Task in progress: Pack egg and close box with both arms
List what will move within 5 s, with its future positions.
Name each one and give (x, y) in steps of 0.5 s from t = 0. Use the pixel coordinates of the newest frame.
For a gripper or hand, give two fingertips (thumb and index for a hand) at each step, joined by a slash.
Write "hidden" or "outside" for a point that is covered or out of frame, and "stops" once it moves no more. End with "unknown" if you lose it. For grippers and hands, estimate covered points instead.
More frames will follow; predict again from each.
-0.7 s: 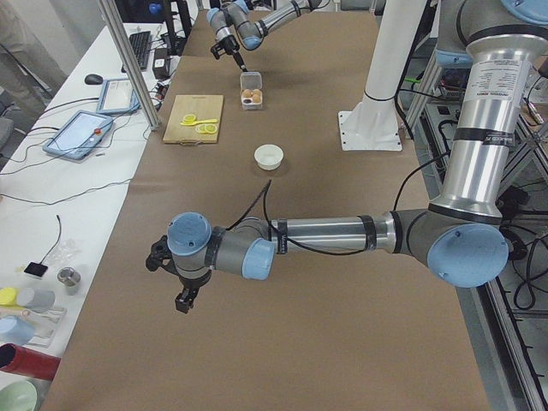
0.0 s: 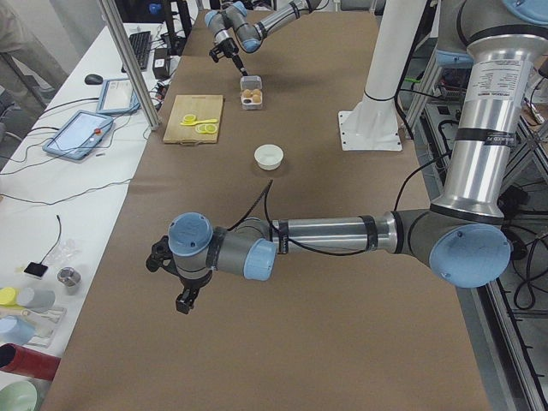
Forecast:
robot's right gripper: (247, 78)/(247, 78) (245, 79)/(245, 79) (243, 76)/(243, 76) (239, 62)/(239, 62) (238, 40)/(238, 40) (242, 18)/(242, 18) (247, 5)/(247, 5) outside outside (253, 1)/outside outside

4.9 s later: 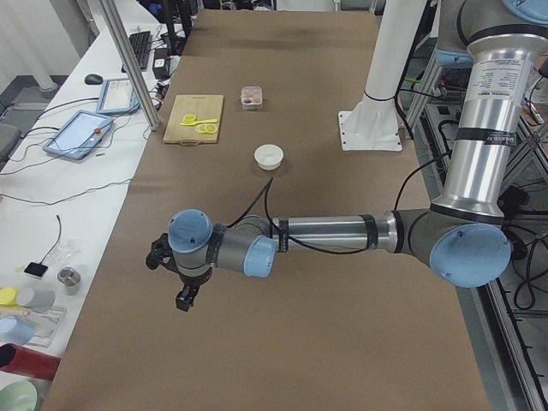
bystander's hand: outside outside outside outside outside outside outside outside (82, 12)/(81, 19) (72, 17)/(71, 23) (64, 19)/(62, 26)
robot's left gripper: (190, 304)/(206, 274) (191, 304)/(207, 275) (194, 298)/(207, 268) (194, 298)/(206, 268) (198, 304)/(210, 272) (216, 315)/(227, 283) (228, 316)/(238, 284) (230, 311)/(239, 279) (233, 315)/(241, 282) stops

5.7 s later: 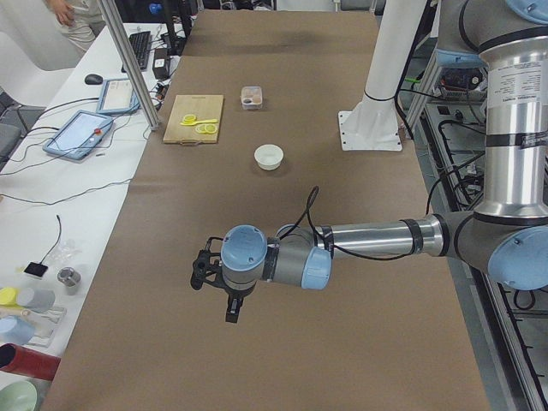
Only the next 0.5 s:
bystander's hand: (74, 9)/(73, 21) (73, 30)/(71, 39)

